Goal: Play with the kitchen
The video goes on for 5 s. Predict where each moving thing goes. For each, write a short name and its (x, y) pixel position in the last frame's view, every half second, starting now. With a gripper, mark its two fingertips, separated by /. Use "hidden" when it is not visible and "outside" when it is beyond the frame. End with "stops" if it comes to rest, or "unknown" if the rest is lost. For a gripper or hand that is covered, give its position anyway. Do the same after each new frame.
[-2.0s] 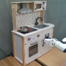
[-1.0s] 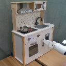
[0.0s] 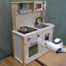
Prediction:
gripper: (37, 39)/(41, 40) (34, 39)/(38, 39) (33, 39)/(36, 40) (30, 38)/(34, 39) (28, 39)/(32, 40) (28, 38)/(30, 39) (29, 39)/(29, 39) stops

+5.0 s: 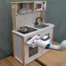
gripper: (29, 39)/(29, 39) (29, 39)/(29, 39) (27, 41)/(31, 37) (28, 40)/(32, 37) (29, 41)/(34, 38) (30, 40)/(35, 38) (32, 36)/(36, 35) (34, 33)/(38, 32) (37, 29)/(41, 28) (39, 25)/(44, 24) (42, 23)/(46, 22)

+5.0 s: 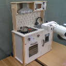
gripper: (42, 23)/(46, 22) (44, 20)/(49, 18) (46, 15)/(51, 14) (46, 13)/(50, 12) (45, 12)/(49, 11) (43, 11)/(47, 10) (42, 10)/(46, 9) (41, 8)/(45, 8) (40, 7)/(44, 7) (38, 7)/(42, 7) (37, 8)/(40, 7)

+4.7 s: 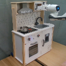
white toy microwave door: (40, 6) (40, 6) (40, 6) (40, 6) (40, 6) (40, 6) (41, 6) (42, 6) (42, 6) stops
gripper: (38, 7)/(41, 7) (36, 8)/(40, 8) (35, 9)/(38, 8) (34, 8)/(38, 8) (36, 8)/(36, 8) (38, 8)/(38, 8) (39, 8)/(39, 8) (40, 8)/(40, 8) (41, 8)/(41, 8) (42, 8)/(42, 8) (41, 7)/(43, 7)

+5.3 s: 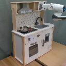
gripper: (41, 5)/(44, 4) (41, 1)/(44, 0) outside/(42, 0) outside outside outside/(39, 0) outside/(38, 1) (35, 0)/(38, 3) (35, 1)/(37, 4) (35, 1)/(37, 5) (35, 1)/(37, 6)

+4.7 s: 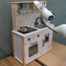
gripper: (35, 1)/(37, 5) (35, 1)/(37, 6) (35, 2)/(36, 7) (35, 2)/(36, 7) (35, 3)/(36, 9) (36, 4)/(36, 10) (37, 5)/(37, 11) (38, 7)/(38, 10) (38, 9)/(38, 9) (36, 8)/(36, 8) (38, 7)/(38, 7)

